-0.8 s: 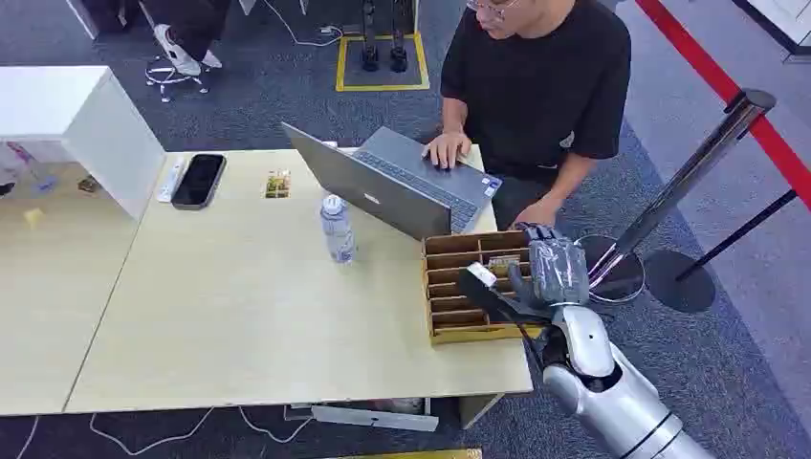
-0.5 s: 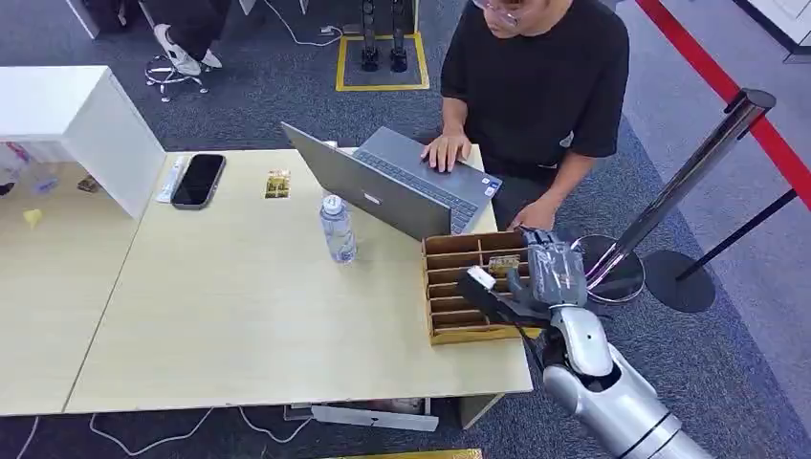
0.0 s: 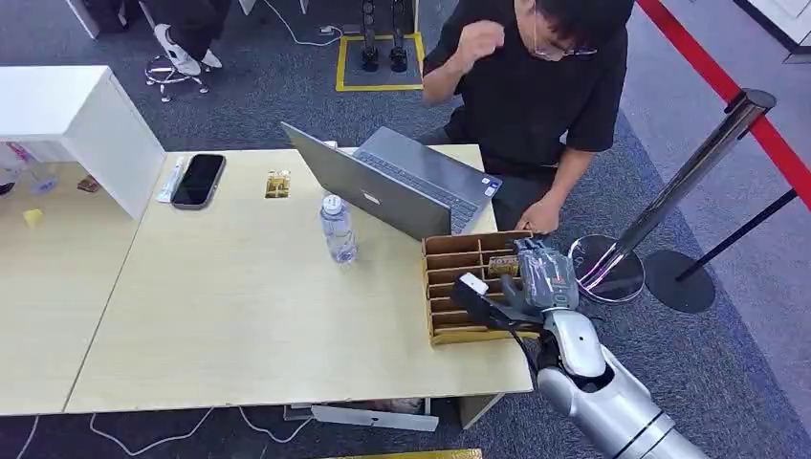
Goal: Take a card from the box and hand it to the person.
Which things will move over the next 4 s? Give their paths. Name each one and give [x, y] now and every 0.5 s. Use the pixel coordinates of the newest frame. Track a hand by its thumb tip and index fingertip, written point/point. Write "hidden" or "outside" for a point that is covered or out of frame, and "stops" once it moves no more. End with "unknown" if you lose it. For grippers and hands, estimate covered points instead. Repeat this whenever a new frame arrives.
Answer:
small gold card: [504, 265] [504, 266] [505, 269] [508, 269] [511, 252] [520, 226] [526, 217] [565, 229] [597, 238]
robot hand: [506, 278]/[514, 246] [504, 275]/[508, 252] [505, 275]/[510, 258] [507, 273]/[511, 259] [509, 257]/[514, 242] [516, 231]/[522, 216] [522, 222]/[528, 207] [563, 235]/[569, 219] [596, 245]/[601, 229]
human hand on the right: [517, 228]/[528, 235] [518, 228]/[530, 232] [517, 228]/[530, 231] [517, 228]/[530, 231] [521, 223]/[530, 229] [531, 209]/[537, 219] [546, 203]/[554, 216] [581, 217]/[591, 230] [610, 228]/[621, 241]

